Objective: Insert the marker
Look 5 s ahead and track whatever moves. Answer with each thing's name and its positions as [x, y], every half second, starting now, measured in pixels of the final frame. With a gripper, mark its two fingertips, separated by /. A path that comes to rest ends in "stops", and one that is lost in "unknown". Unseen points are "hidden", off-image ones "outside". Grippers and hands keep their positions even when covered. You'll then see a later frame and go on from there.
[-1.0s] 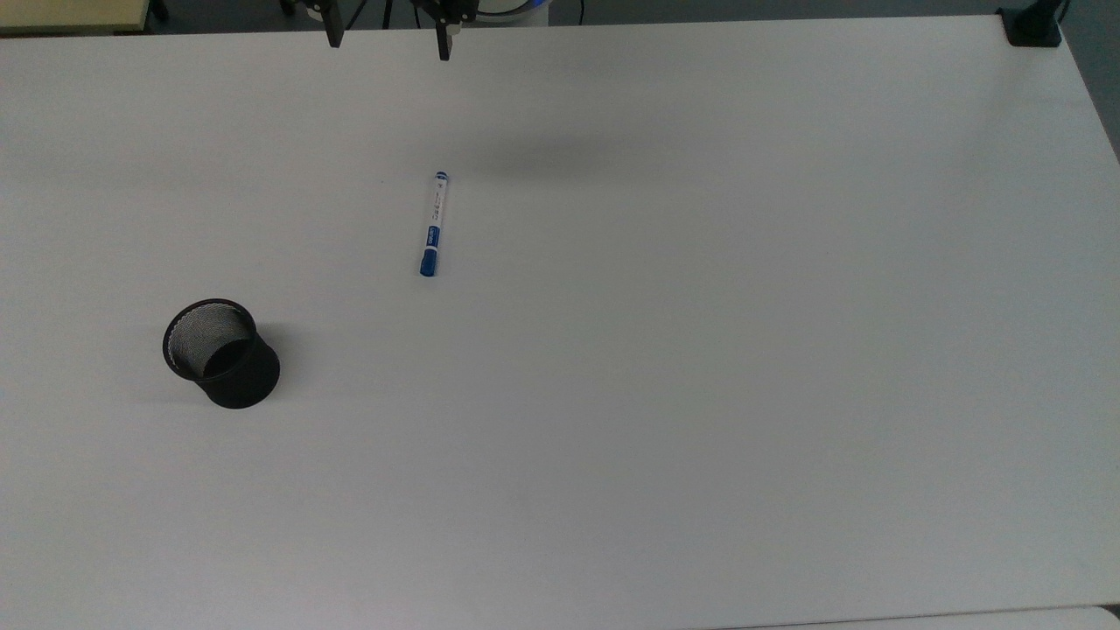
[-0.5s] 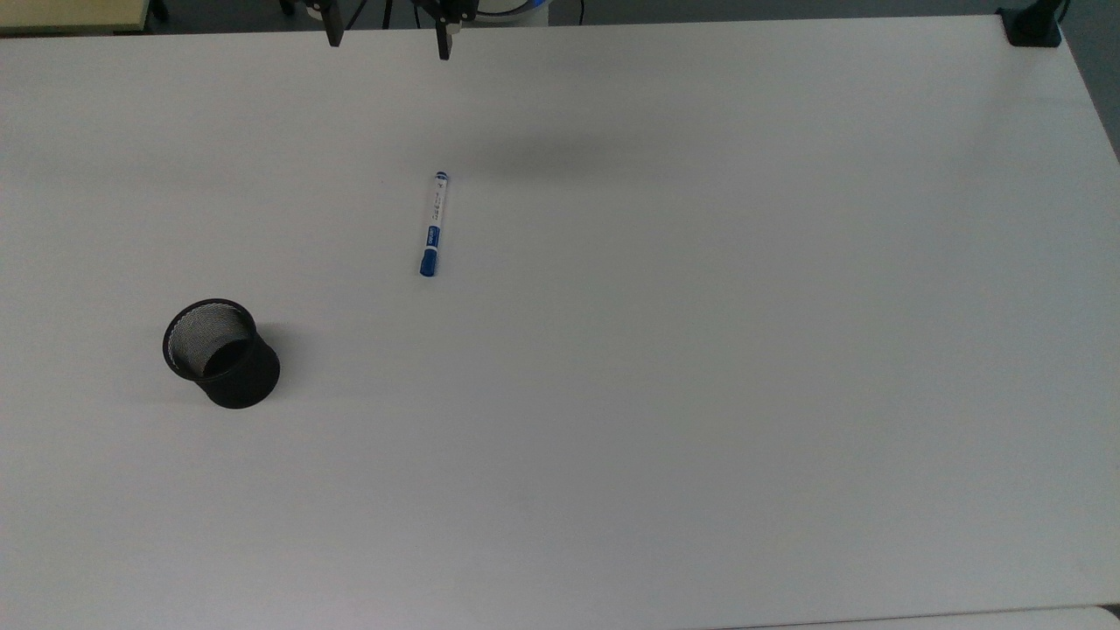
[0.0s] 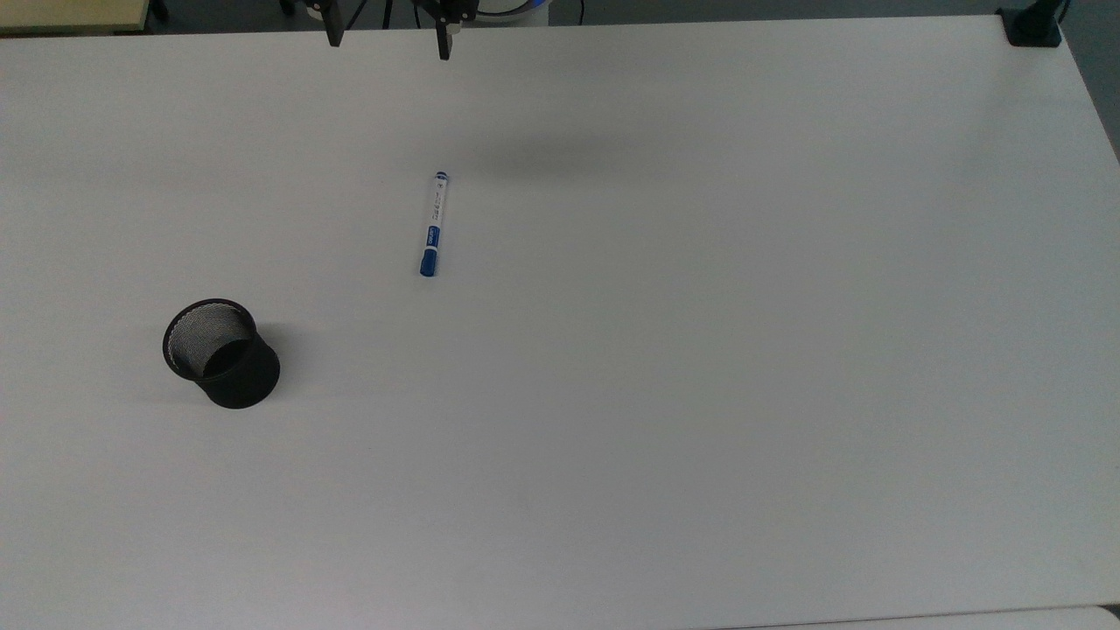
blue and white marker: [434, 224] [434, 224] [434, 224] [434, 224] [434, 224] [434, 224] [434, 224] [430, 224] [403, 225] [299, 229] [206, 280]
gripper: [340, 42]/[439, 53] [340, 41]/[439, 52] [335, 40]/[435, 48] [297, 81]/[392, 75] [327, 183]/[410, 180] [375, 240]/[447, 245] [409, 263]/[439, 266] [415, 273]/[436, 275] [405, 275]/[419, 277] [273, 263]/[290, 267] [156, 295]/[173, 301]

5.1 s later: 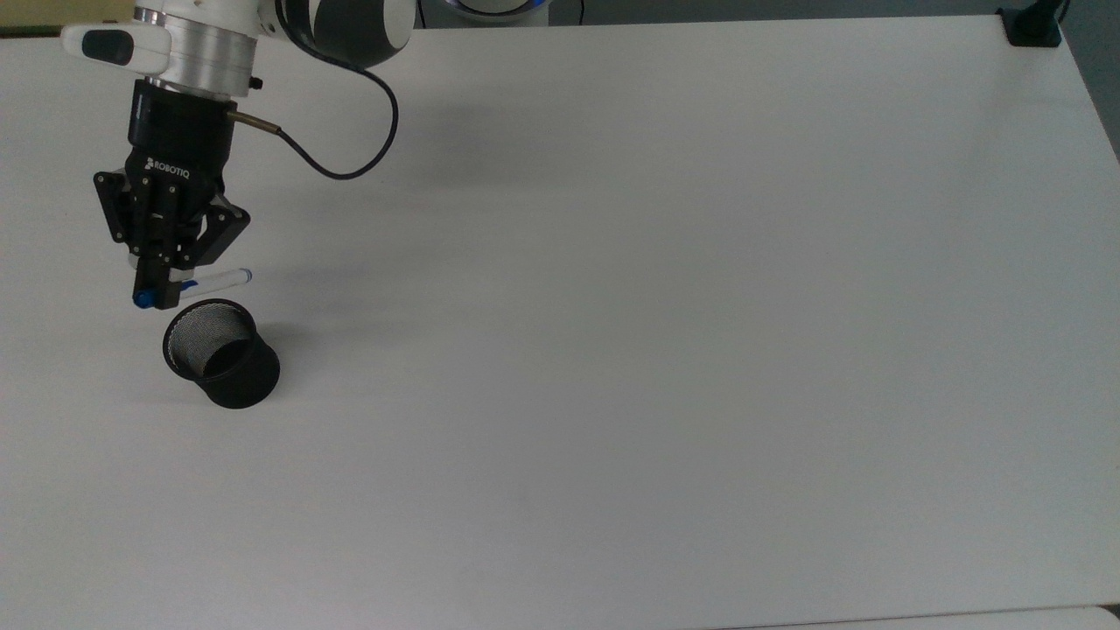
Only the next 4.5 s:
blue and white marker: [194, 287] [166, 329] [168, 349] [185, 353] [219, 359] stops
gripper: [146, 300]/[163, 305] [102, 337]/[116, 344] [111, 358]/[127, 365] [121, 355]/[159, 369] [105, 312]/[191, 341] [174, 153]/[265, 167] [304, 32]/[391, 38] [326, 37]/[421, 51] [292, 56]/[392, 70] unknown

